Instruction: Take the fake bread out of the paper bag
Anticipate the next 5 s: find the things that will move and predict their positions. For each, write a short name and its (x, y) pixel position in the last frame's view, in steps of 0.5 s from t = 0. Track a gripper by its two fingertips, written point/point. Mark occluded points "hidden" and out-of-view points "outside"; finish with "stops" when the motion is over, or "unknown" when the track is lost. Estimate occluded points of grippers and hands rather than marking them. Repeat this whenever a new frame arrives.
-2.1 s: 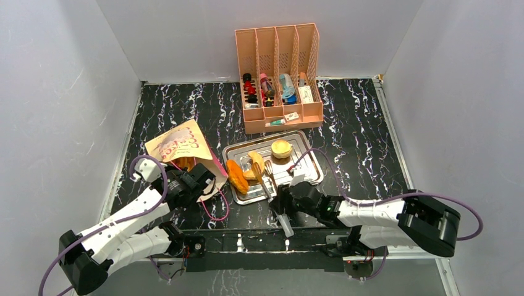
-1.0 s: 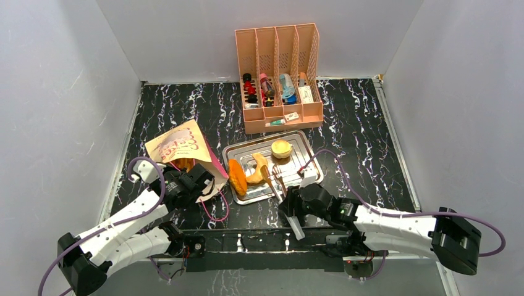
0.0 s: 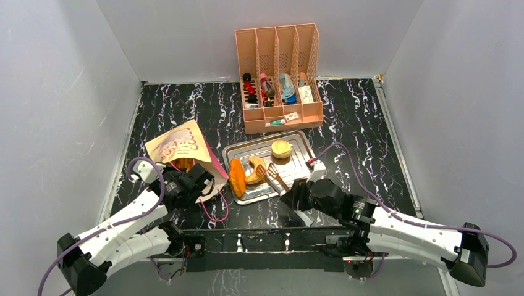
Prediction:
metal tongs: (286, 195) (285, 192) (269, 197) (246, 209) (224, 203) (214, 199) (219, 203) (223, 206) (220, 206) (216, 205) (212, 203)
robot's left gripper: (165, 164)/(165, 164) (165, 164)/(165, 164) (169, 161)/(169, 161) (174, 159)/(174, 159) stops
robot's right gripper: (281, 198)/(288, 196) (281, 194)/(287, 193) (266, 199)/(270, 197) (238, 215)/(241, 214) (215, 200)/(218, 201) (205, 193)/(210, 196) (217, 205)/(222, 208) (218, 207)/(223, 211) (212, 207)/(217, 212) (207, 207)/(212, 212) (204, 205)/(209, 211)

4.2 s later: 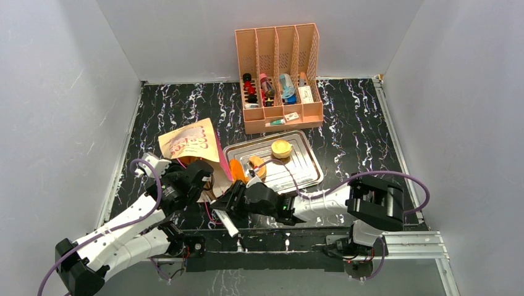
metal tongs: (219, 206) (214, 204) (210, 202) (205, 196) (206, 200) (209, 205) (206, 200) (204, 196) (209, 199) (220, 205) (231, 212)
braided orange bread: (190, 157) (190, 157) (190, 157) (190, 157) (191, 156) (192, 155) (194, 154) (194, 154) (194, 155) (196, 158) (201, 163)
robot's right gripper: (212, 207)/(217, 212) (207, 207)/(212, 212) (204, 205)/(209, 211) (202, 200)/(206, 206) (201, 204)/(205, 211) (205, 207)/(209, 213) (201, 203)/(205, 209) (202, 204)/(203, 204) (211, 207)/(212, 208) (221, 209)/(222, 210) (233, 216)/(234, 217)

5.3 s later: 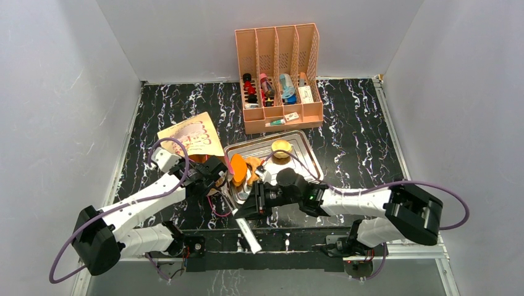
metal tongs: (239, 218) (254, 221) (274, 225) (286, 224) (298, 219) (305, 200) (312, 198) (305, 208) (294, 208) (292, 209) (301, 212)
braided orange bread: (206, 168) (215, 174) (231, 180) (237, 178) (249, 169) (279, 142) (302, 144) (299, 158) (288, 159) (282, 162) (281, 164)
round yellow bun: (282, 149) (282, 149) (282, 149) (282, 149) (282, 149) (282, 149) (282, 149) (282, 149) (275, 149) (271, 150) (270, 150)
robot's left gripper: (177, 160)/(177, 160) (175, 159)/(175, 159) (171, 158)/(171, 157) (166, 154)/(167, 153) stops
robot's right gripper: (235, 217)/(236, 218) (252, 224)/(253, 224) (276, 228)/(277, 228) (285, 228)/(286, 228) (298, 224)/(299, 224) (304, 200)/(306, 201) (311, 201)/(312, 202) (308, 210)/(309, 211) (296, 210)/(297, 211) (288, 209)/(291, 212) (294, 212)/(297, 216)

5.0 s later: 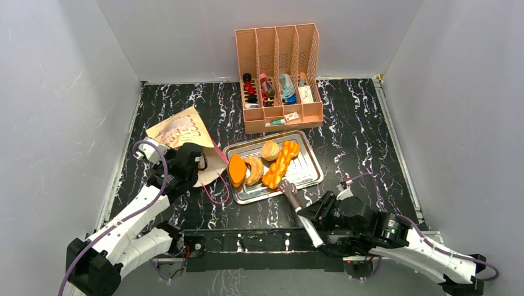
metal tongs: (301, 213) (301, 206) (276, 203) (248, 211) (233, 207) (226, 200) (222, 196) (219, 193) (212, 189) (212, 189) (217, 193)
robot's right gripper: (298, 214)/(301, 218) (300, 208)/(302, 210) (273, 205)/(276, 207) (244, 215)/(248, 216) (228, 210)/(232, 210) (223, 201)/(228, 202) (219, 198)/(224, 199) (213, 194)/(219, 195) (206, 190)/(212, 191) (211, 192)/(217, 193) (216, 195)/(219, 195)

